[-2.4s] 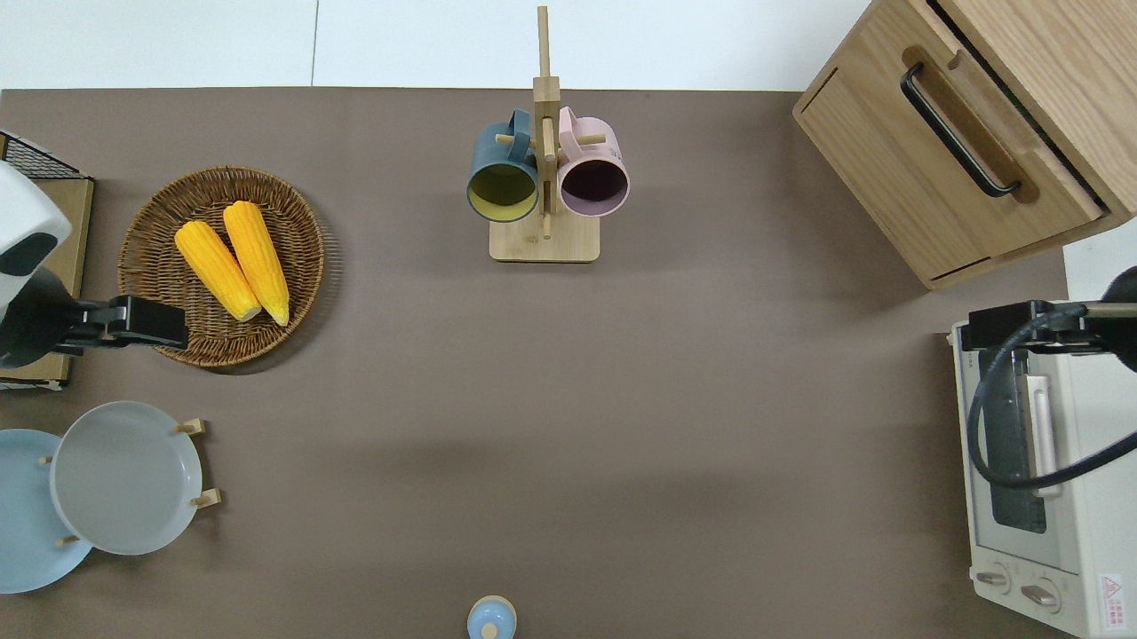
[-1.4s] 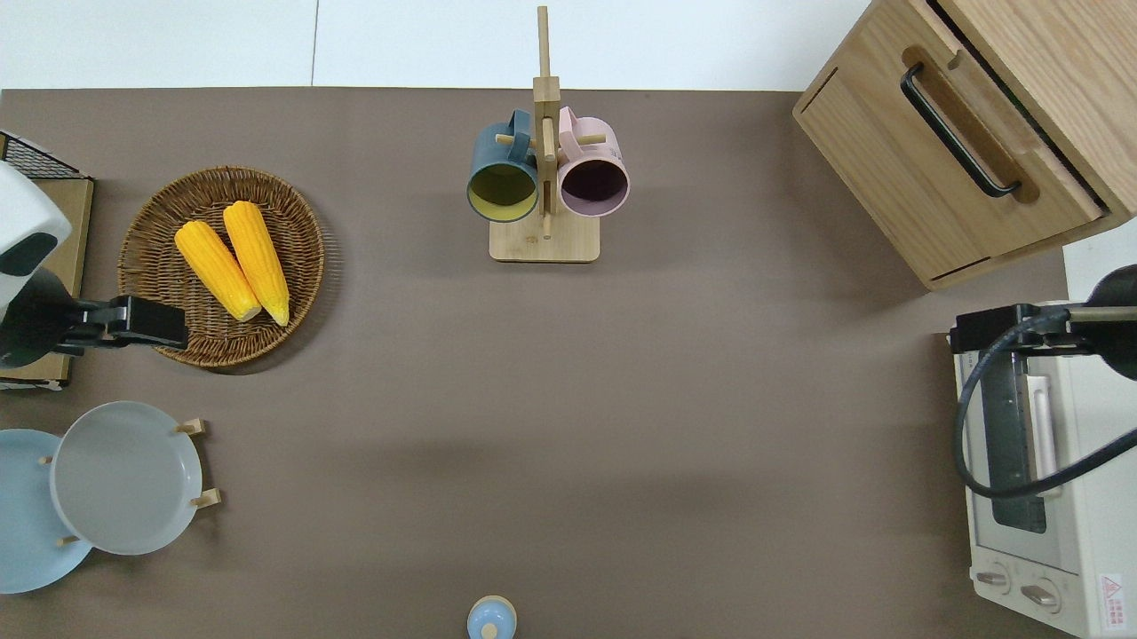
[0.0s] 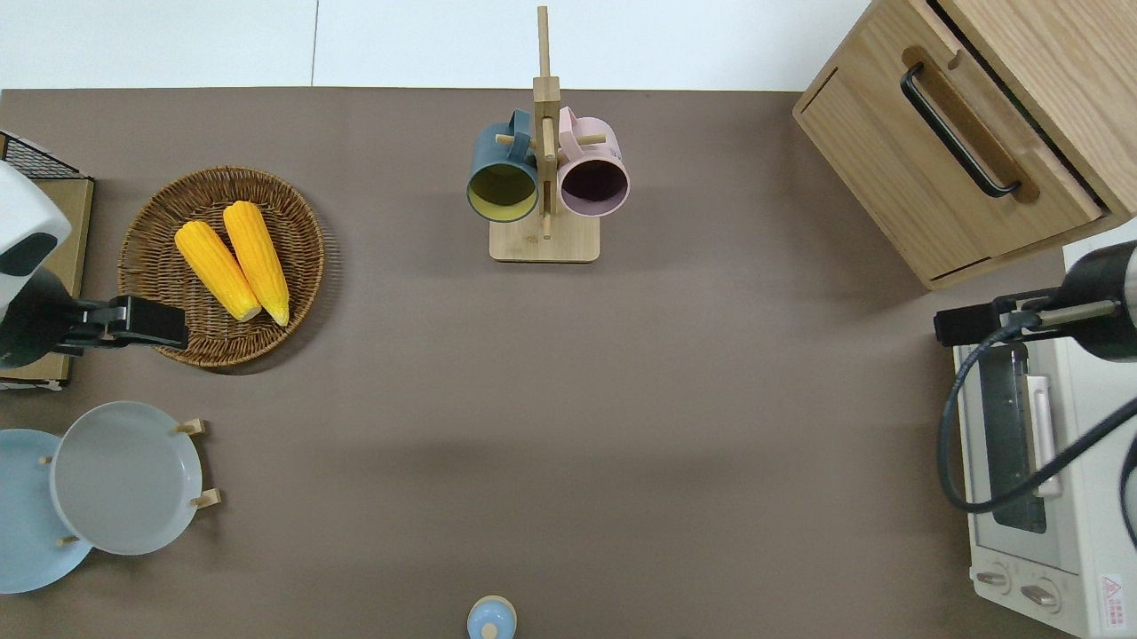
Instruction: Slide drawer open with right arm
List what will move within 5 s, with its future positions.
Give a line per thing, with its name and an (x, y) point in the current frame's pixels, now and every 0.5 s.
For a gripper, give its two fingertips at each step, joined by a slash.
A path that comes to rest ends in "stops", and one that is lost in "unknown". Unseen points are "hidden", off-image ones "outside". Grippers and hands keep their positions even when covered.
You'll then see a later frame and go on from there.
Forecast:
robot's right gripper: (1047, 314)/(947, 328) (1020, 283)/(928, 311) (998, 264)/(913, 299) (986, 250)/(902, 287) (992, 232)/(908, 275) (1004, 189)/(919, 246) (1003, 158)/(919, 216) (1020, 130)/(940, 185) (982, 134)/(911, 178) (999, 122)/(934, 164) (1006, 116)/(945, 155)

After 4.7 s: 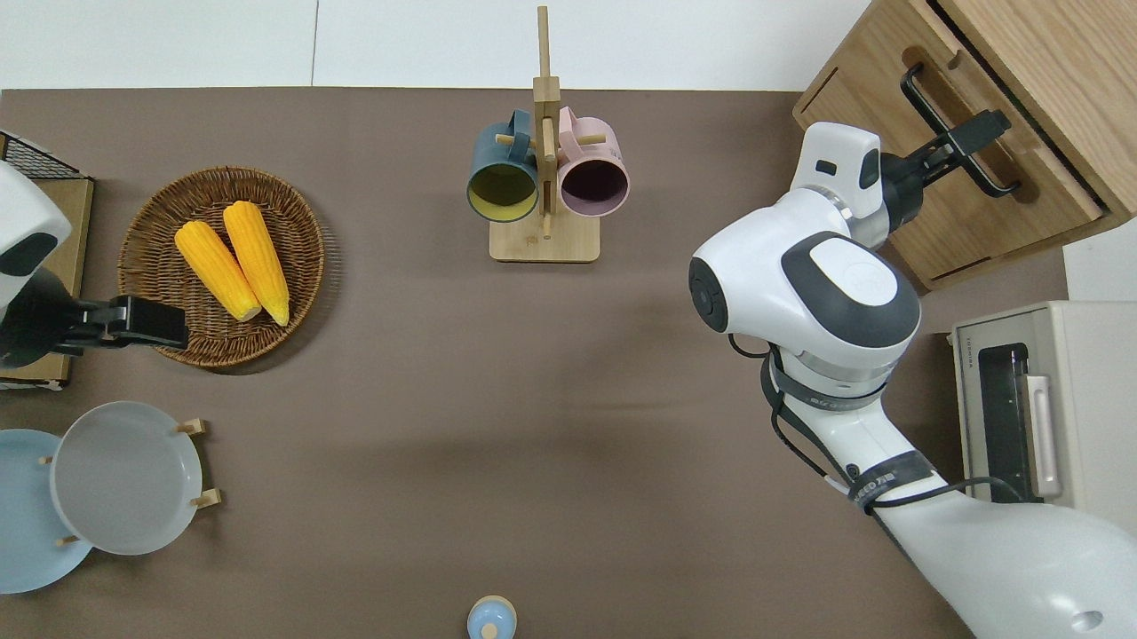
wooden drawer with black handle: (1071, 66) (1071, 66) (1071, 66) (1070, 67) (1060, 74) (1030, 95) (999, 116) (965, 140) (930, 165) (909, 178) (897, 185)
small green carton: hidden hidden hidden hidden (1026, 120) (996, 141) (966, 162) (932, 186) (899, 211) (879, 226) (867, 233)
robot's right gripper: (1008, 114)/(945, 156) (1002, 124)/(941, 159) (1004, 129)/(949, 159) (1003, 131)/(978, 144) (986, 143)/(978, 147) (972, 153)/(965, 157) (937, 179)/(928, 184) (884, 223)/(875, 229) (856, 253)/(844, 260) (840, 279)/(825, 287) (847, 293)/(816, 307)

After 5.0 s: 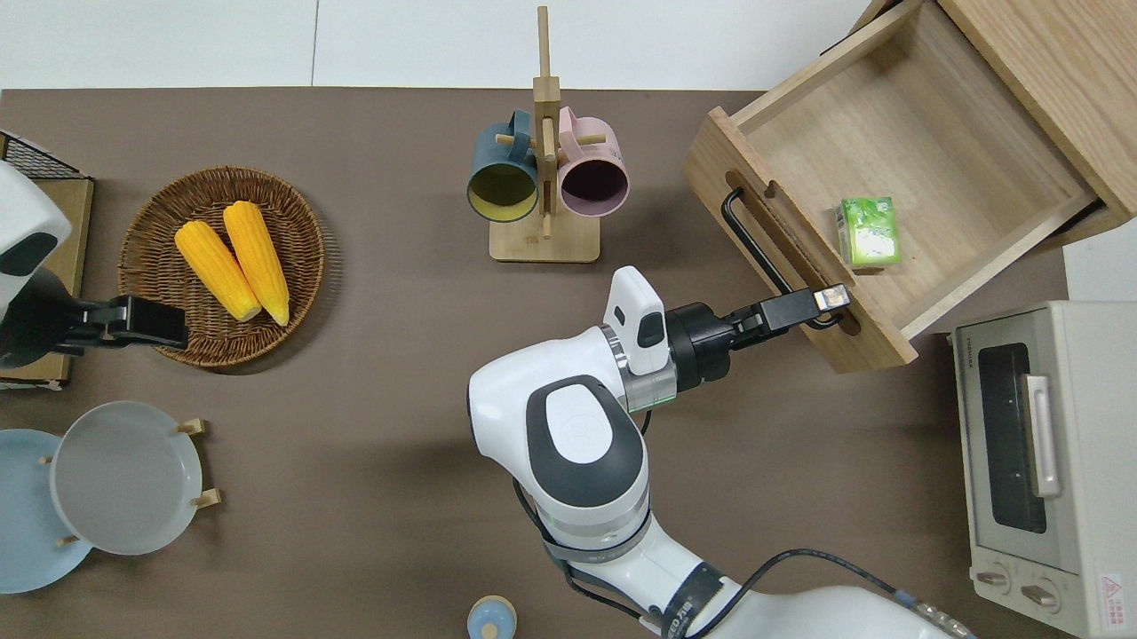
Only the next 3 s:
robot's right gripper: (847, 293)/(816, 307) (847, 307)/(801, 325) (825, 338)/(754, 362) (900, 336)/(801, 357) (964, 324)/(863, 334) (992, 339)/(898, 340) (997, 343)/(904, 343)

